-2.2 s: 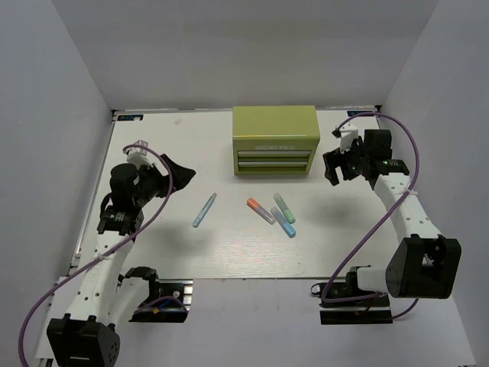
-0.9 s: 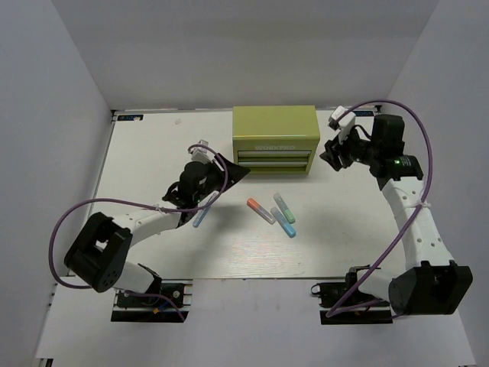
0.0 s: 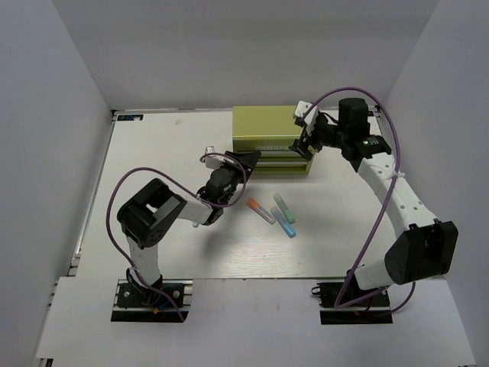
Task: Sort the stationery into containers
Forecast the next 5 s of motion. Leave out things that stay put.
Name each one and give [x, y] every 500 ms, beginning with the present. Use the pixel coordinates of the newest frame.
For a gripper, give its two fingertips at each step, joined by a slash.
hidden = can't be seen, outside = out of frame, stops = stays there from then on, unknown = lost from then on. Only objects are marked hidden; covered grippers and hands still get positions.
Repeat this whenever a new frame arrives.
top drawer of green cabinet: [274, 153] [274, 153] [274, 153] [274, 153] [274, 153] [274, 153] [274, 153] [274, 154] [275, 158] [275, 162] [276, 164]
robot's left gripper: [255, 160]/[259, 153] [258, 161]/[261, 154] [258, 158]/[261, 151] [259, 157]/[261, 151] [261, 154]/[262, 149] [263, 151]/[263, 149] [264, 152]/[264, 150] [264, 157]/[264, 156] [264, 167]/[264, 166] [266, 173]/[266, 172] [260, 184]/[263, 175]

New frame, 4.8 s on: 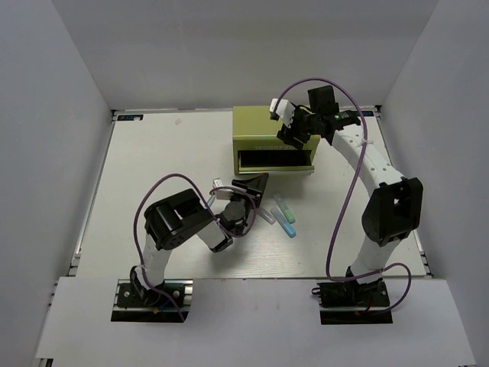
robot's left gripper: [264, 183]/[267, 174] [252, 189]/[255, 179] [225, 204]/[236, 195] [202, 219]/[219, 213] [200, 222]/[218, 217] [201, 220]/[221, 215] [200, 218]/[220, 214] [207, 215]/[228, 209] [225, 219]/[243, 207] [237, 216]/[255, 203] [242, 215]/[261, 204]
robot's right gripper: [285, 142]/[291, 125] [289, 149]/[295, 130] [300, 190]/[303, 182] [292, 216]/[296, 209] [286, 211]/[293, 202] [284, 210]/[292, 202] [280, 212]/[288, 204] [284, 217]/[287, 212] [276, 199]/[277, 192] [274, 166]/[275, 159] [277, 161]/[279, 148]

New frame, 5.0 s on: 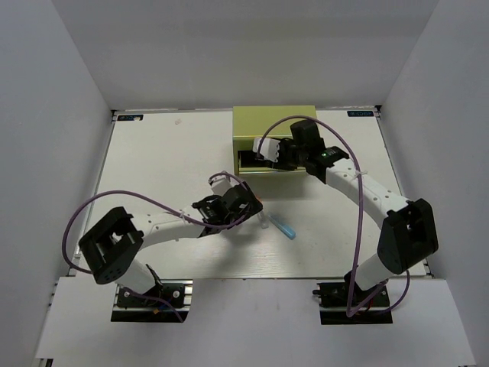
orange highlighter: [260, 213] hidden hidden hidden hidden hidden hidden [258, 175] hidden hidden hidden
robot's left gripper: [241, 216]/[260, 205] [250, 212]/[267, 204] [253, 212]/[264, 208] [251, 210]/[262, 207] [249, 213]/[259, 209] [246, 220]/[252, 219] [241, 227]/[247, 226] [254, 179]/[260, 181] [264, 145]/[269, 150] [267, 145]/[271, 150] [266, 137]/[276, 148]
robot's right gripper: [277, 160]/[278, 149] [282, 149]/[282, 148] [295, 173]/[295, 172] [298, 174]/[299, 174] [299, 177]/[299, 176] [299, 179]/[299, 178] [298, 182]/[301, 179] [300, 184]/[303, 180] [306, 184]/[309, 180] [308, 190]/[312, 186] [307, 192]/[312, 185]

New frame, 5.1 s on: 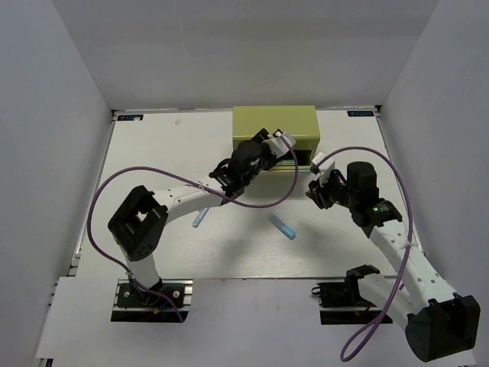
blue highlighter: [280, 226] [280, 226] [281, 225] [280, 221] [275, 202] [269, 165] [269, 158] hidden hidden hidden hidden
top drawer of green cabinet: [276, 164] [276, 164] [276, 164] [276, 164] [276, 164] [276, 164] [276, 164] [276, 164] [275, 161] [274, 153] [274, 153]
robot's left gripper: [265, 136]/[276, 148] [233, 129]/[259, 139] [186, 209]/[210, 203] [182, 219]/[204, 208] [190, 222]/[210, 209] [191, 222]/[214, 215] [187, 221]/[212, 218] [188, 220]/[213, 218] [189, 219]/[214, 217] [191, 219]/[216, 218] [205, 215]/[228, 212]
robot's right gripper: [306, 192]/[312, 186] [293, 216]/[300, 201] [280, 233]/[288, 217] [280, 225]/[282, 222] [273, 199]/[274, 192] [271, 163]/[273, 156] [271, 158]/[275, 144] [267, 167]/[267, 167] [269, 181]/[269, 181] [272, 155]/[272, 155] [270, 161]/[270, 161]

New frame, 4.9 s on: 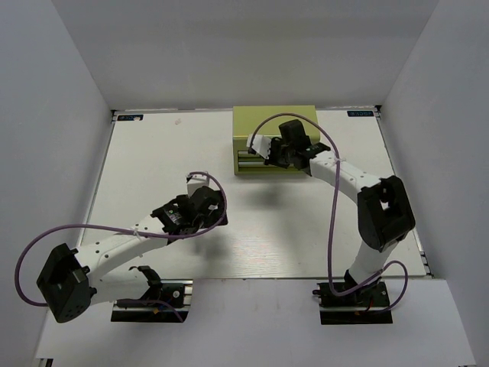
robot's left gripper: [199, 217]/[223, 215] [230, 205]/[241, 200] [241, 195]/[248, 187] [254, 183]/[258, 175] [263, 168]/[266, 160] [264, 164]/[267, 157] [265, 161]/[267, 157] [265, 161]/[266, 158] [265, 164]/[266, 161] [264, 174]/[266, 170] [261, 184]/[268, 174]
robot's right gripper: [271, 157]/[271, 157] [267, 158]/[272, 141] [277, 146]/[282, 137] [282, 142]/[285, 138] [284, 138]/[287, 134] [285, 138]/[288, 135] [284, 135]/[287, 131] [279, 145]/[287, 130] [281, 142]/[289, 127] [281, 139]/[289, 126] [280, 140]/[291, 123]

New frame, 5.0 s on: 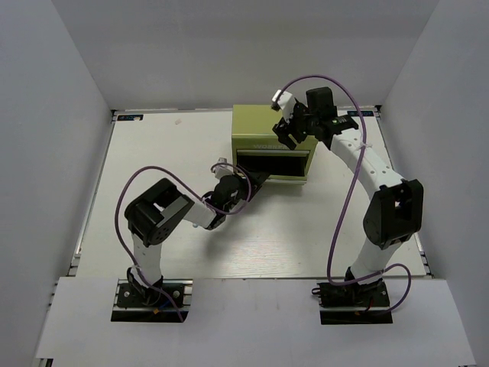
slim light blue pen: [205, 210] hidden [205, 210] [205, 210] [205, 210] [219, 193] [249, 163] [258, 161] [266, 168] hidden hidden
robot's left gripper: [261, 184]/[268, 174] [247, 191]/[258, 186] [212, 214]/[228, 218] [194, 212]/[211, 218] [203, 210]/[206, 211] [215, 198]/[218, 199] [246, 163]/[248, 166] [258, 159]/[259, 161] [259, 153]/[266, 167] [225, 158]/[241, 167] [196, 194]/[218, 193]
robot's right gripper: [280, 140]/[291, 123] [288, 155]/[299, 138] [295, 174]/[296, 171] [297, 180]/[299, 177] [298, 180]/[299, 177] [296, 185]/[299, 178] [301, 180]/[301, 180] [304, 183]/[304, 183] [298, 190]/[300, 184] [286, 200]/[286, 200] [275, 184]/[275, 184]

